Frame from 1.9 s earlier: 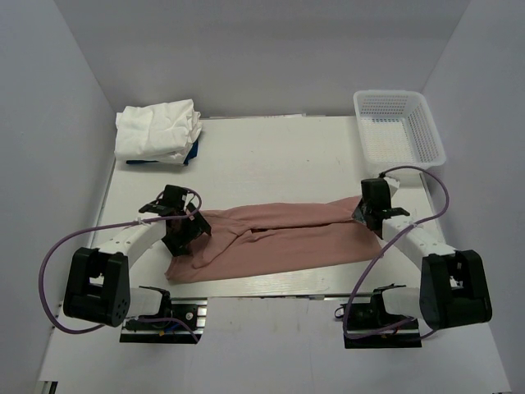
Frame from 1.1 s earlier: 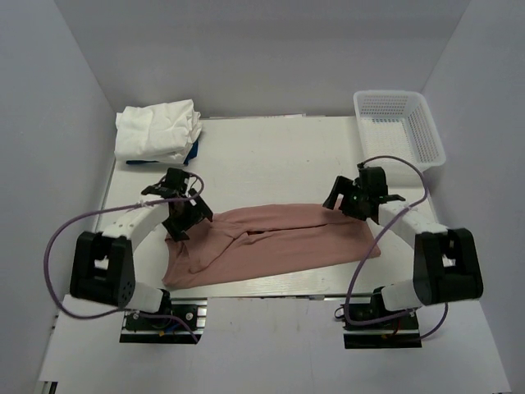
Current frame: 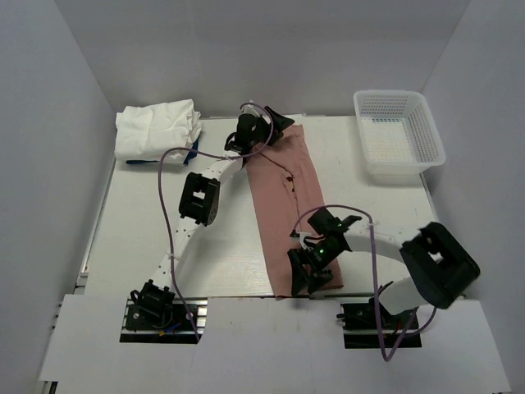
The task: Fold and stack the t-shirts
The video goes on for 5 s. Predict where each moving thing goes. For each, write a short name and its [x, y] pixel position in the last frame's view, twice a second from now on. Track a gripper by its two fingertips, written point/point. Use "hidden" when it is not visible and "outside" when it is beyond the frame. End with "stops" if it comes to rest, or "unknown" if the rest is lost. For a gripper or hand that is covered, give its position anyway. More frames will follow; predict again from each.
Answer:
dusty pink t-shirt: [290, 210] [281, 204] [274, 202] [271, 200] [271, 200] [271, 200] [271, 203] [270, 212] [267, 191] [265, 186] [265, 185]
robot's left gripper: [281, 134]/[292, 123] [268, 124]/[278, 111] [260, 120]/[279, 110] [249, 271]/[274, 265] [251, 289]/[268, 286] [264, 283]/[264, 283] [259, 287]/[259, 287] [254, 286]/[254, 286] [254, 225]/[254, 225] [242, 198]/[242, 198] [235, 195]/[240, 191]
robot's right gripper: [292, 294]/[307, 292] [268, 281]/[280, 275] [287, 271]/[305, 263] [309, 265]/[333, 267] [309, 269]/[332, 270] [314, 272]/[329, 271] [318, 275]/[318, 275] [317, 281]/[317, 281] [302, 214]/[302, 214] [298, 184]/[298, 184] [291, 182]/[296, 182]

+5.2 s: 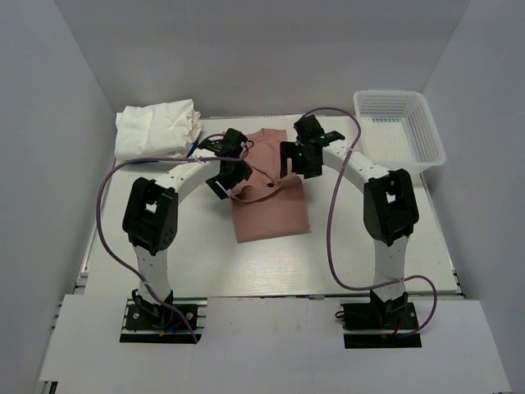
dusty pink t-shirt: [265, 185] [265, 185] [265, 185] [265, 185] [265, 185] [265, 185] [265, 192] [265, 204] [265, 210] [259, 200] [260, 201]
robot's left gripper: [227, 196]/[245, 180] [211, 207]/[230, 190] [190, 231]/[210, 212] [209, 237]/[231, 222] [233, 246]/[247, 240] [243, 235]/[243, 235] [242, 242]/[242, 242] [237, 250]/[237, 250] [232, 209]/[232, 209] [224, 176]/[224, 176] [222, 180]/[222, 180]
robot's right gripper: [282, 177]/[304, 177] [267, 206]/[288, 203] [243, 180]/[263, 178] [272, 162]/[294, 164] [303, 225]/[325, 228] [295, 224]/[311, 226] [306, 230]/[306, 230] [312, 239]/[312, 239] [297, 200]/[297, 200] [290, 173]/[290, 173] [289, 175]/[289, 175]

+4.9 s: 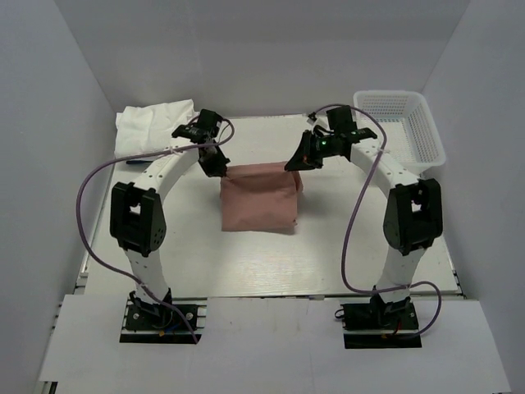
dusty pink t-shirt: [260, 198] [261, 210] [261, 209] [261, 208] [258, 196] [256, 187] [256, 187] [257, 192] [264, 237] stops
robot's left gripper: [224, 175]/[224, 175] [214, 234]/[214, 234] [222, 234]/[222, 234] [224, 195]/[224, 195] [224, 172]/[224, 172] [216, 166]/[233, 153] [225, 170]/[244, 158] [234, 200]/[253, 188] [223, 234]/[243, 223] [212, 232]/[235, 219] [219, 229]/[236, 220]
robot's right gripper: [287, 168]/[287, 168] [300, 227]/[300, 227] [302, 232]/[302, 232] [294, 200]/[294, 200] [289, 174]/[289, 174] [281, 145]/[294, 155] [270, 165]/[285, 169] [270, 198]/[285, 203] [279, 245]/[297, 244] [288, 231]/[310, 229] [290, 227]/[292, 227]

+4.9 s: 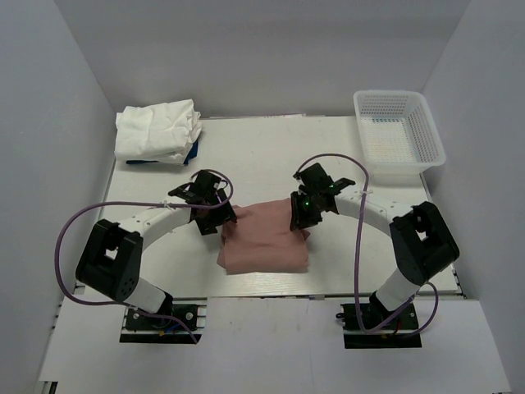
robot's left gripper: [218, 230]/[235, 221] [220, 233]/[235, 224] [221, 233]/[235, 224] [222, 233]/[235, 225] [223, 232]/[235, 225] [223, 231]/[235, 223] [223, 232]/[235, 224] [225, 213]/[242, 202] [234, 218]/[251, 209] [238, 202]/[256, 193] [226, 201]/[248, 191]
robot's right gripper: [291, 228]/[296, 228] [275, 222]/[275, 222] [292, 235]/[293, 236] [293, 217]/[306, 217] [288, 239]/[296, 236] [286, 238]/[286, 238] [298, 239]/[299, 239] [290, 206]/[308, 204] [277, 211]/[293, 211] [276, 203]/[293, 205] [286, 186]/[304, 185]

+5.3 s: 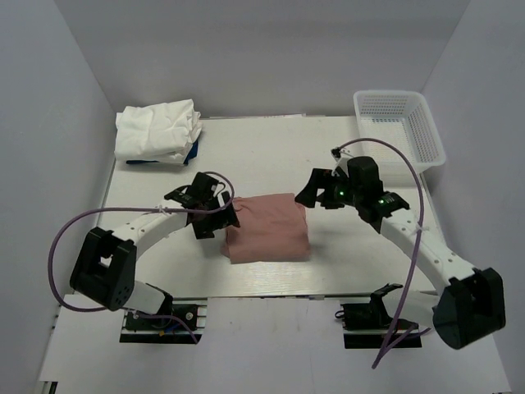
dusty pink t-shirt: [267, 229] [274, 228] [277, 222] [258, 199] [227, 165] [207, 132] [182, 114] [165, 121] [162, 128] stops
robot's left gripper: [216, 235]/[239, 226] [240, 234]/[257, 227] [256, 226]/[258, 225] [242, 177]/[244, 177] [215, 144]/[217, 145] [190, 104]/[193, 106] [163, 95]/[166, 96] [132, 109]/[135, 109] [116, 126]/[141, 122] [151, 94]/[174, 88] [211, 117]/[234, 124]
robot's right gripper: [296, 198]/[316, 198] [305, 200]/[326, 200] [313, 200]/[336, 201] [318, 202]/[342, 203] [314, 200]/[337, 200] [301, 198]/[323, 198] [293, 195]/[313, 195] [289, 190]/[308, 191] [279, 172]/[299, 172] [250, 142]/[266, 142] [298, 187]/[320, 188]

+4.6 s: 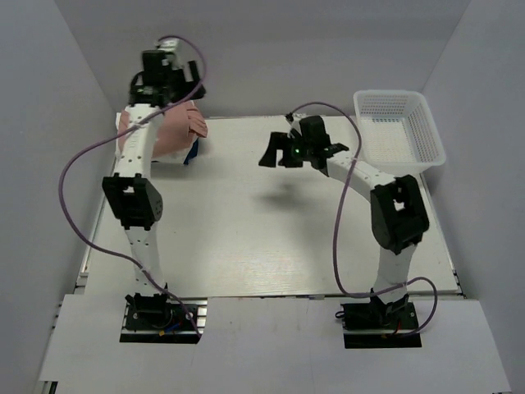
robot's left gripper: [181, 94]/[205, 91] [198, 125]/[220, 134] [191, 121]/[203, 128] [195, 123]/[203, 126] [180, 113]/[186, 114] [191, 119]/[197, 120] [186, 124]/[192, 125] [176, 122]/[181, 122] [164, 120]/[170, 120] [169, 125]/[182, 126] [175, 112]/[192, 112]
robot's right gripper: [260, 162]/[278, 163] [304, 195]/[326, 196] [309, 200]/[332, 202] [308, 205]/[330, 206] [307, 206]/[329, 207] [305, 208]/[327, 209] [305, 208]/[327, 209] stops

